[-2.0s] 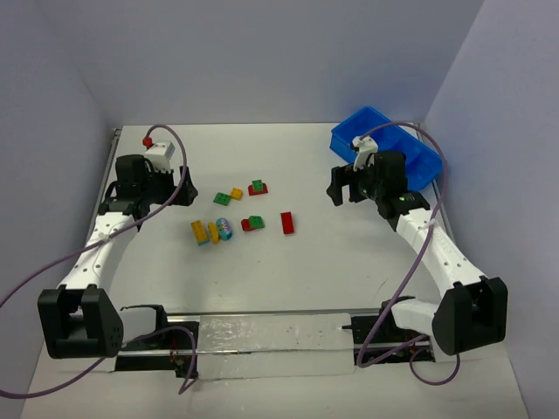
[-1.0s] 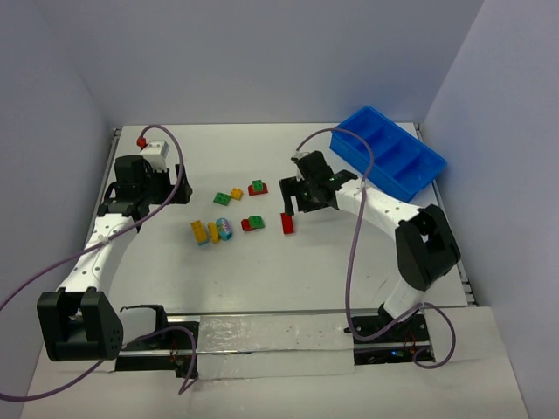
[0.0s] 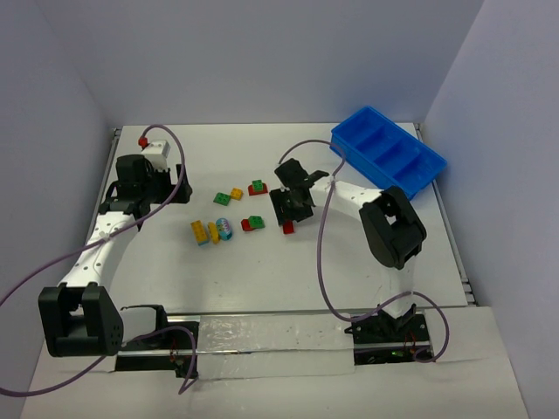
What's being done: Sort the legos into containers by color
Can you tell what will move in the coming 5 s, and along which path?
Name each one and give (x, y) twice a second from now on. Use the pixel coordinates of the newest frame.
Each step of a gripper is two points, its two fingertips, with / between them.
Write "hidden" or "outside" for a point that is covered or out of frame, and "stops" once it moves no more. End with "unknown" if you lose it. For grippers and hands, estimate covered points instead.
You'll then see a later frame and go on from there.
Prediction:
long red lego brick: (287, 223) (284, 217) (275, 212) (266, 217) (264, 221) (262, 225) (276, 209) (365, 170) (417, 157) hidden hidden
small teal lego brick: hidden hidden (266, 206) (257, 211) (254, 214) (252, 217) (250, 225) (240, 210) (238, 189) (238, 186) (238, 183)
robot's left gripper: (163, 188)/(191, 189) (171, 189)/(198, 193) (215, 189)/(223, 203) (240, 201)/(241, 218) (253, 206)/(252, 221) (254, 212)/(254, 219) (253, 217)/(252, 224) (239, 201)/(243, 208) (235, 178)/(241, 184) stops
robot's right gripper: (280, 225)/(297, 220) (281, 229)/(290, 226) (268, 217)/(272, 212) (261, 221)/(264, 217) (258, 228)/(259, 222) (258, 230)/(259, 225) (269, 217)/(271, 212) (357, 170)/(365, 170) (416, 153)/(427, 156) (423, 153)/(433, 157) (423, 156)/(432, 160)

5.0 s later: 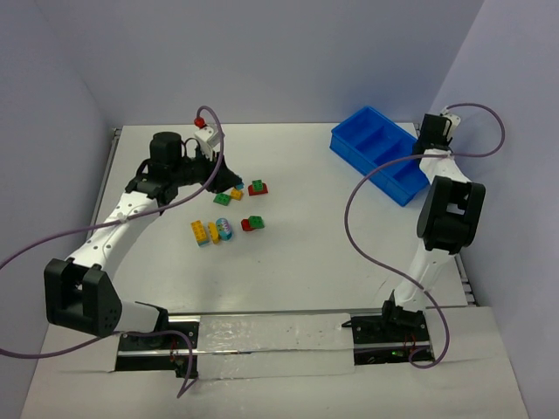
long red lego brick: hidden hidden (419, 168) (406, 180) (406, 180) hidden (406, 180) stops
small teal lego brick: (238, 183) (238, 182) (238, 182) (240, 183) (251, 184) (255, 179) (254, 178) (254, 179) (262, 177) (374, 156) hidden
robot's left gripper: (235, 175)/(242, 180) (235, 173)/(242, 178) (235, 173)/(242, 178) (237, 174)/(243, 179) (250, 174)/(254, 176) (252, 175)/(256, 171) (253, 177)/(256, 171) (253, 178)/(257, 172) (245, 183)/(255, 168) (204, 141)/(226, 141) (198, 163)/(222, 172)
robot's right gripper: (423, 156)/(432, 160) (426, 148)/(435, 153) (421, 152)/(436, 159) (412, 152)/(434, 160) (362, 126)/(387, 125) (273, 173)/(291, 157) (251, 187)/(266, 172) (253, 183)/(262, 174) (260, 180)/(264, 176) (374, 157)/(381, 155) (394, 150)/(401, 149)

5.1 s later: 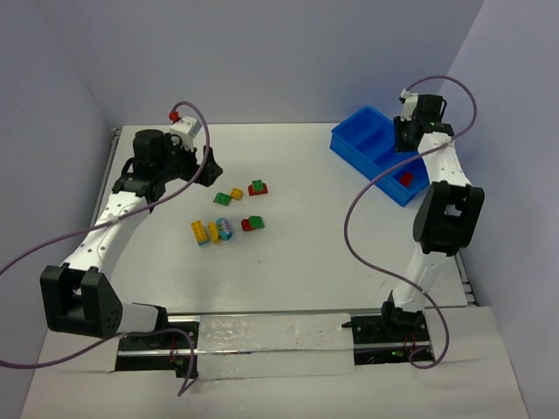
green square lego brick: (222, 199) (222, 199) (222, 199) (222, 199) (222, 199) (222, 199) (222, 199) (223, 197) (227, 180) (239, 164) (265, 150)
robot's left gripper: (197, 160)/(222, 170) (200, 159)/(224, 168) (199, 158)/(223, 167) (201, 157)/(224, 167) (227, 182)/(240, 199) (211, 179)/(213, 198) (216, 186)/(213, 203) (224, 195)/(221, 207) (223, 198)/(221, 207) (248, 149)/(249, 161) (267, 142)/(269, 154)
robot's right gripper: (396, 148)/(403, 147) (400, 148)/(407, 147) (402, 150)/(410, 149) (396, 147)/(413, 145) (378, 120)/(407, 118) (352, 137)/(375, 132) (357, 146)/(382, 139) (357, 149)/(382, 141) (347, 150)/(371, 144) (298, 152)/(313, 150) (275, 147)/(285, 147)

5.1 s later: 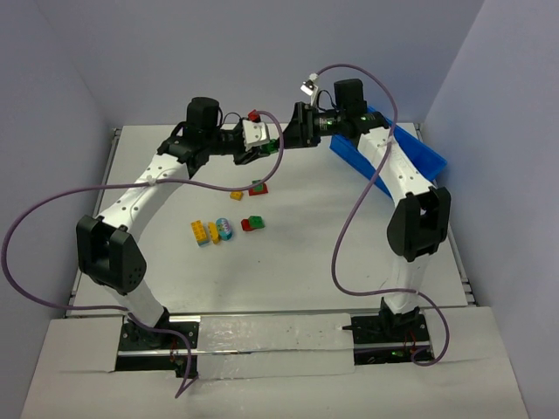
green square lego brick: (271, 147) (273, 147) (276, 144) hidden hidden hidden hidden hidden (359, 136) stops
robot's left gripper: (268, 142)/(270, 154) (272, 143)/(273, 154) (262, 128)/(272, 157) (234, 119)/(253, 140) (224, 121)/(246, 140) (221, 122)/(244, 140) (221, 122)/(243, 140) (221, 122)/(243, 140) (218, 122)/(240, 139) (232, 165)/(243, 183) (234, 185)/(232, 204)
robot's right gripper: (273, 146)/(283, 147) (271, 146)/(276, 147) (287, 132)/(290, 132) (349, 103)/(354, 103) (358, 111)/(364, 111) (364, 115)/(369, 115) (370, 116)/(375, 116) (366, 118)/(376, 117) (361, 117)/(377, 117) (365, 87)/(393, 86) (351, 114)/(376, 111)

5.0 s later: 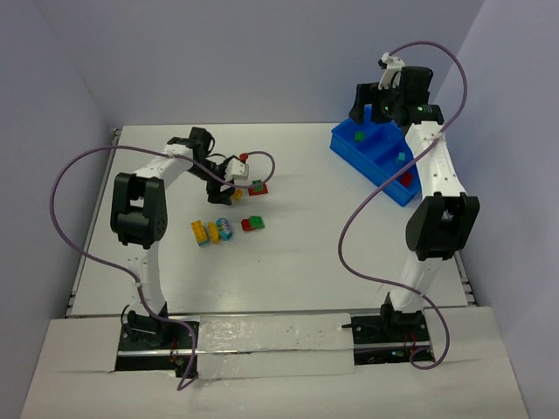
small yellow square lego brick: (237, 194) (237, 196) (237, 198) (240, 180) (270, 160) (273, 156) (280, 153) (307, 134) hidden hidden hidden
robot's left gripper: (234, 185)/(232, 205) (238, 185)/(234, 200) (236, 197)/(234, 206) (239, 173)/(240, 182) (266, 160)/(268, 171) (271, 152)/(274, 163) (274, 148)/(278, 160) (253, 137)/(270, 161) (215, 139)/(241, 148) (198, 145)/(224, 152) (200, 150)/(226, 159)
robot's right gripper: (351, 114)/(376, 111) (354, 120)/(380, 116) (348, 125)/(373, 122) (318, 143)/(337, 144) (282, 145)/(296, 146) (273, 153)/(283, 152) (272, 153)/(275, 154) (307, 132)/(310, 133) (360, 122)/(366, 122) (377, 127)/(383, 126) (380, 136)/(386, 135)

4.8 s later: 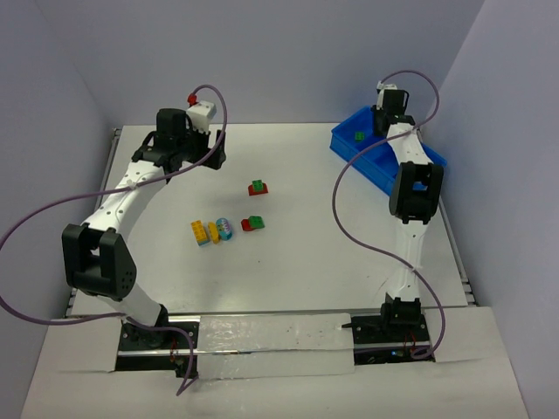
red sloped lego with green top brick: (258, 188) (258, 188) (258, 188) (258, 188) (258, 188) (258, 188) (258, 188) (259, 189) (259, 189) (266, 173) (270, 165)
robot's left gripper: (199, 148)/(225, 157) (201, 150)/(227, 160) (204, 161)/(227, 171) (215, 173)/(232, 186) (251, 169)/(260, 184) (255, 178)/(262, 192) (257, 180)/(261, 191) (258, 182)/(262, 192) (260, 184)/(263, 192) (263, 162)/(265, 168) (266, 160)/(266, 168)
robot's right gripper: (378, 132)/(384, 131) (380, 137)/(391, 136) (373, 139)/(393, 136) (376, 103)/(404, 102) (366, 119)/(393, 118) (368, 122)/(396, 121) (364, 125)/(391, 123) (363, 125)/(389, 124) (361, 126)/(388, 124) (318, 151)/(334, 141) (287, 169)/(293, 149)

